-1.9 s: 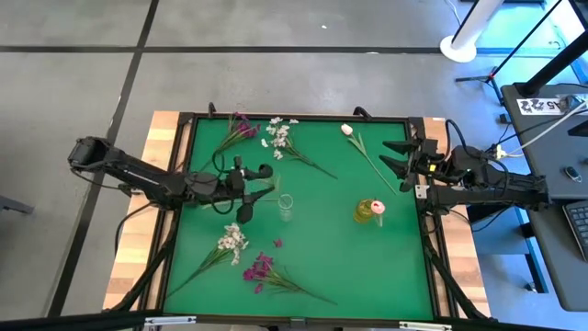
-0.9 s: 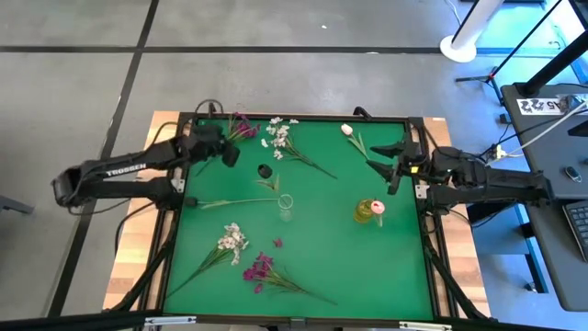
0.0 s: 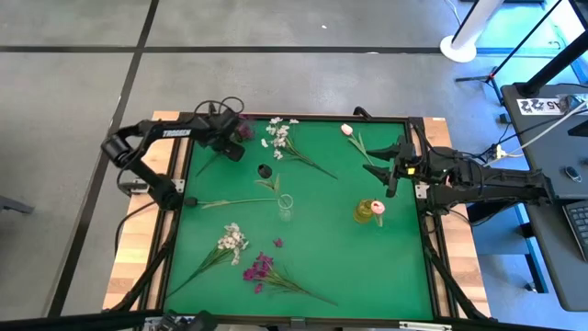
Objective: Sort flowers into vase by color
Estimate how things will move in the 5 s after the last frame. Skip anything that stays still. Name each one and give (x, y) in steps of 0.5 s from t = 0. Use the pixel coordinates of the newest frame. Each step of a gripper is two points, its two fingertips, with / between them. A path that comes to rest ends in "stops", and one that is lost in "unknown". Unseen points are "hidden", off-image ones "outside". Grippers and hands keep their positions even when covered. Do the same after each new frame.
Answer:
purple flower bunch: (235, 136) (233, 137) (234, 124) (225, 111) (244, 172) (283, 193) (289, 185) (272, 200) (259, 211) (269, 201) (273, 190)
robot's left gripper: (221, 145)/(229, 151) (227, 150)/(228, 151) (230, 137)/(230, 137) (233, 135)/(233, 135) (260, 187)/(259, 187) (291, 199)/(291, 200) (294, 189)/(294, 190) (277, 196)/(278, 197) (272, 214)/(272, 215) (282, 200)/(282, 200) (282, 192)/(283, 193)

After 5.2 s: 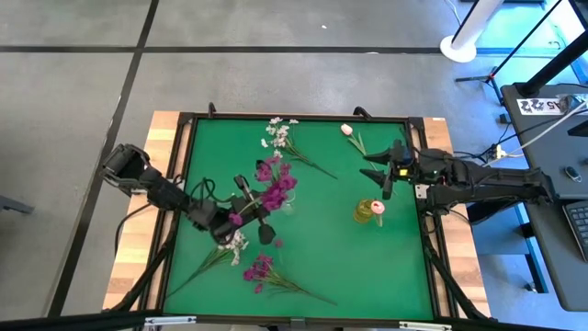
purple flower bunch: (273, 190) (285, 183) (277, 197) (257, 204) (261, 199) (266, 194) (270, 192) (274, 192) (275, 192) (277, 196) (278, 198)
robot's left gripper: (282, 190)/(283, 191) (289, 186)/(289, 187) (283, 190)/(288, 199) (258, 195)/(267, 208) (247, 194)/(257, 207) (262, 181)/(272, 194) (274, 180)/(284, 197) (280, 182)/(290, 200) (272, 181)/(283, 201) (274, 193)/(282, 216) (267, 188)/(277, 209)

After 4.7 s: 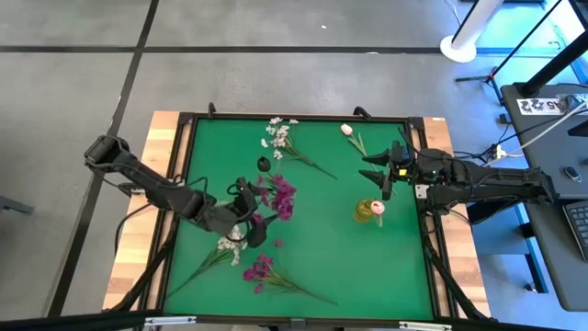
white flower bunch: (291, 146) (291, 146) (291, 146) (291, 146) (291, 146) (291, 146) (291, 146) (291, 146) (295, 134) (308, 108) (347, 82)
robot's left gripper: (274, 191)/(282, 214) (259, 186)/(269, 207) (247, 185)/(257, 206) (222, 160)/(238, 176) (228, 152)/(243, 165) (241, 158)/(252, 168) stops
robot's right gripper: (359, 171)/(363, 159) (359, 171)/(363, 160) (362, 160)/(367, 148) (359, 134)/(367, 125) (333, 137)/(338, 128) (323, 157)/(326, 148) (319, 170)/(322, 161) (321, 171)/(325, 162) (325, 164)/(326, 163) (337, 136)/(338, 136) (372, 111)/(372, 111)

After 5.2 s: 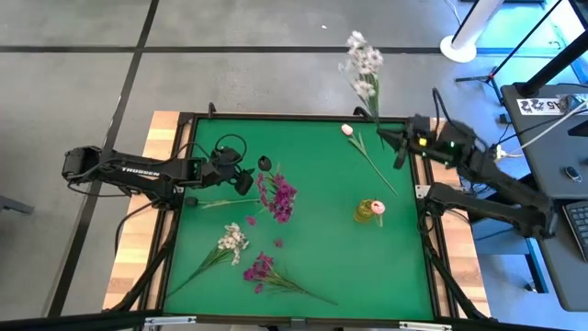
white flower bunch: (367, 80) (366, 105) (368, 123) (383, 123) (383, 132) (377, 139) (373, 143) (371, 143) (371, 143) (371, 143) (364, 147)
robot's left gripper: (243, 160)/(254, 170) (243, 160)/(254, 170) (243, 160)/(254, 170) (243, 160)/(254, 170) (243, 160)/(254, 170) (243, 160)/(254, 170) (244, 159)/(255, 169) (250, 144)/(261, 156) (248, 134)/(260, 147) stops
robot's right gripper: (378, 130)/(378, 130) (383, 158)/(383, 158) (377, 169)/(377, 169) (378, 169)/(378, 169) (378, 180)/(378, 180) (377, 186)/(377, 186) (374, 189)/(374, 189) (372, 192)/(372, 192) (371, 190)/(371, 190) (372, 189)/(372, 189) (368, 193)/(368, 193)

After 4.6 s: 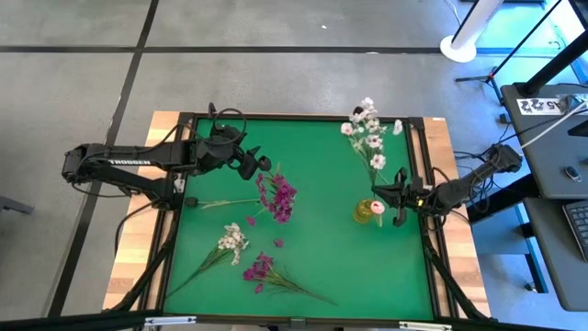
white flower bunch: (371, 143) (362, 149) (353, 155) (345, 160) (338, 164) stops
pink tulip: (377, 210) (376, 209) (375, 209) (375, 209) (369, 211) stops
robot's right gripper: (372, 190)/(372, 190) (367, 194)/(367, 194) (363, 196)/(364, 195) (362, 199)/(363, 197) (362, 202)/(362, 198) (361, 205)/(363, 195) (361, 205)/(363, 194) (361, 207)/(363, 196) (361, 207)/(365, 188) (369, 202)/(370, 183) (363, 189)/(367, 171)

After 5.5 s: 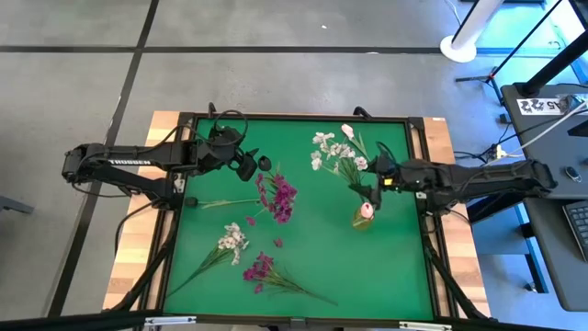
white flower bunch: (341, 165) (352, 157) (360, 159) (367, 161) (370, 164) (374, 163) (369, 162) (362, 160) (352, 165) (342, 174) (340, 175)
yellow glass vase: (362, 218) (362, 218) (367, 212) (371, 208) (369, 206) (366, 204) (362, 202) (357, 198) (354, 201) stops
pink tulip: (366, 213) (366, 213) (370, 204) (373, 196) (371, 194) (368, 193) (363, 191) (357, 190) stops
robot's right gripper: (349, 186)/(354, 168) (351, 182)/(352, 174) (363, 175)/(363, 174) (366, 178)/(366, 177) (365, 183)/(365, 183) (365, 179)/(365, 179) (360, 175)/(360, 175) (351, 180)/(353, 177) (353, 188)/(359, 174) (360, 190)/(366, 172) (372, 189)/(380, 171)

